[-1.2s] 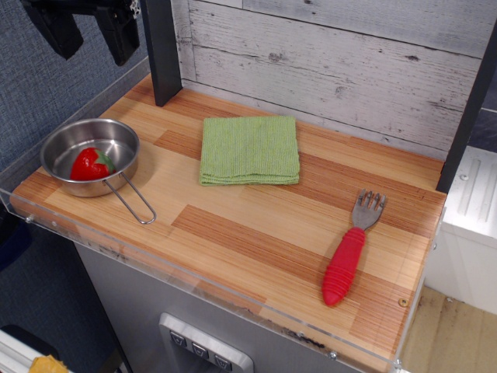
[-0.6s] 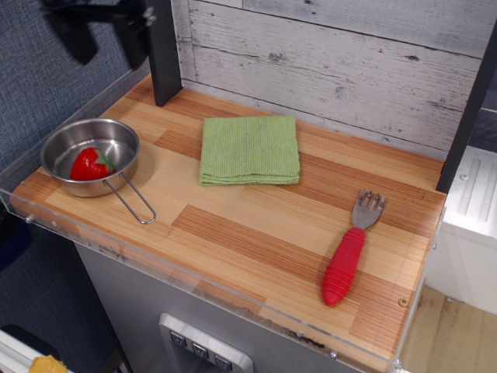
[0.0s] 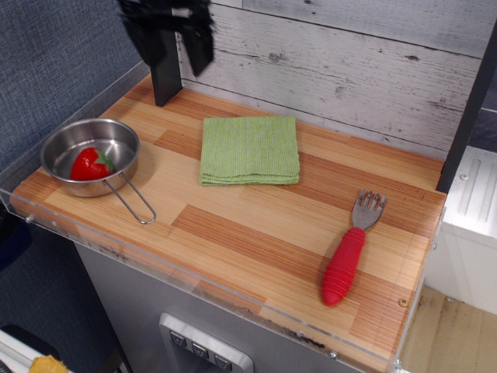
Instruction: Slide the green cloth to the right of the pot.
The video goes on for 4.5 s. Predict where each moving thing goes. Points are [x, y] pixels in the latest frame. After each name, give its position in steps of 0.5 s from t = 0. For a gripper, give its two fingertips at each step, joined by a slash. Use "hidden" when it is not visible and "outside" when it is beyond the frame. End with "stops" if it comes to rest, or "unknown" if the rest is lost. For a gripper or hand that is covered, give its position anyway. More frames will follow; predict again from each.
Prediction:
green cloth: [249, 151] [249, 151] [249, 151] [250, 151] [251, 151] [245, 170] [234, 201] [224, 222] [217, 231] [217, 231]
black gripper: [153, 66]/[198, 75] [199, 91]/[240, 100] [227, 112]/[266, 123] [234, 125]/[270, 139] [237, 133]/[272, 150] [231, 153]/[267, 174] [220, 180]/[256, 205] [203, 202]/[240, 231] [191, 200]/[230, 229] [194, 174]/[236, 198]

